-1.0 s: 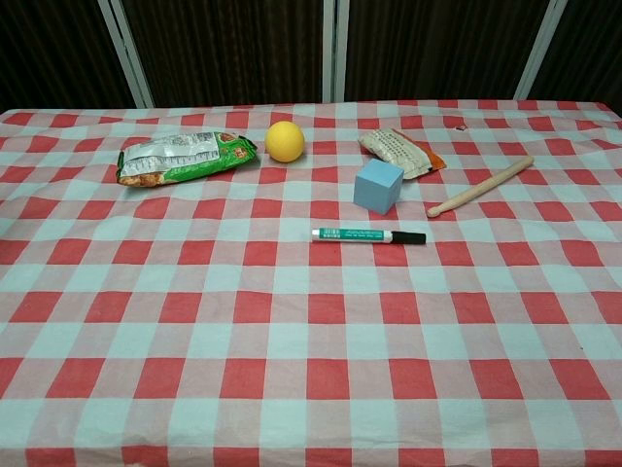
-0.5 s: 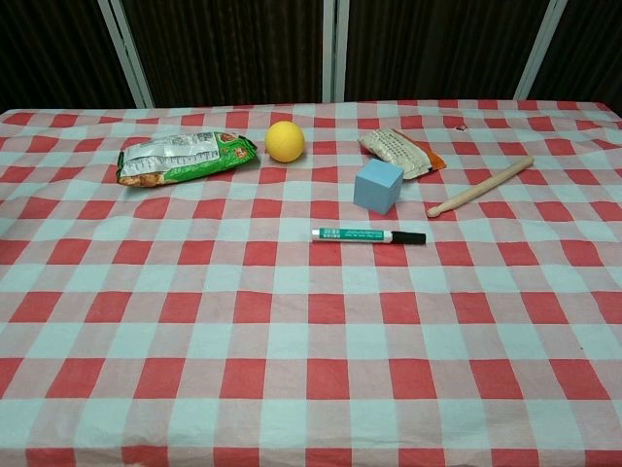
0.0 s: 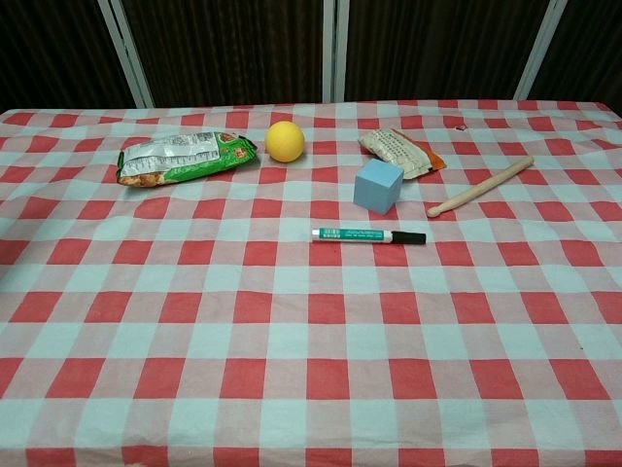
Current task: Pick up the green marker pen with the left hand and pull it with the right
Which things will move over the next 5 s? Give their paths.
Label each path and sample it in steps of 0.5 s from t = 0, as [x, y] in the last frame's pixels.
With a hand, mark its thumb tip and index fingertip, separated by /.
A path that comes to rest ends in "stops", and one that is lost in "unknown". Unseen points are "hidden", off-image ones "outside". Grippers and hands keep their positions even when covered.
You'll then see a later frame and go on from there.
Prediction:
green marker pen: [362, 235] [362, 235] [362, 235] [362, 235] [362, 235] [362, 235] [362, 235] [362, 235] [361, 235] [356, 222] [347, 184]
black marker cap: [408, 238] [408, 238] [408, 238] [408, 238] [408, 238] [408, 238] [408, 238] [408, 238] [407, 238] [404, 221] [398, 179]
left robot hand: outside [145, 168]/[172, 91] [245, 197]/[262, 144] [288, 212]/[297, 169] [325, 231]/[334, 189] [332, 239]/[342, 202] [329, 247]/[339, 214] [327, 247]/[335, 221] [325, 249]/[332, 227] [322, 236]/[328, 217] [317, 200]/[317, 180]

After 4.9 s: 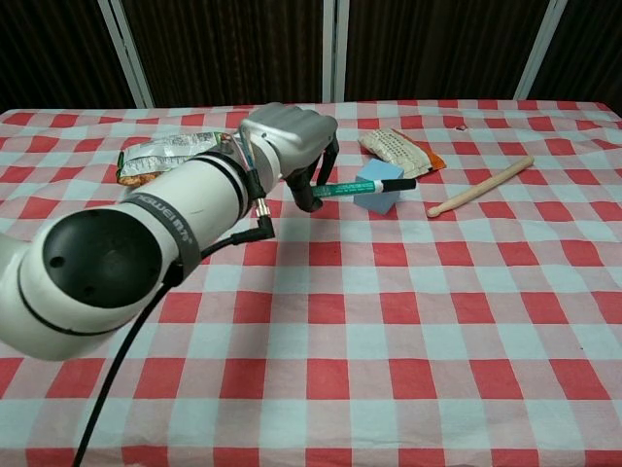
green marker pen: [348, 189] [342, 162] [364, 164] [361, 168] [361, 169] [355, 171] [327, 181] [288, 225] [280, 255] stops
black marker cap: [398, 185] [398, 157] [426, 159] [421, 164] [422, 163] [425, 162] [456, 166] [473, 212] [454, 239] stops
left robot hand: [319, 205]/[320, 185] [308, 181]/[308, 160] [328, 184]/[329, 161] [325, 186]/[326, 163] [325, 188]/[326, 166] [320, 190]/[320, 168] [293, 200]/[293, 178] [256, 239]/[258, 218] [239, 247]/[269, 193] [104, 226]/[136, 146] [23, 213]/[55, 119]
right robot hand: outside [563, 127]/[552, 76] [436, 160]/[432, 131] [419, 179]/[420, 157] [416, 176]/[421, 156] [417, 175]/[425, 156] [448, 178]/[457, 160] [466, 224]/[473, 206] [467, 237]/[454, 195] outside outside

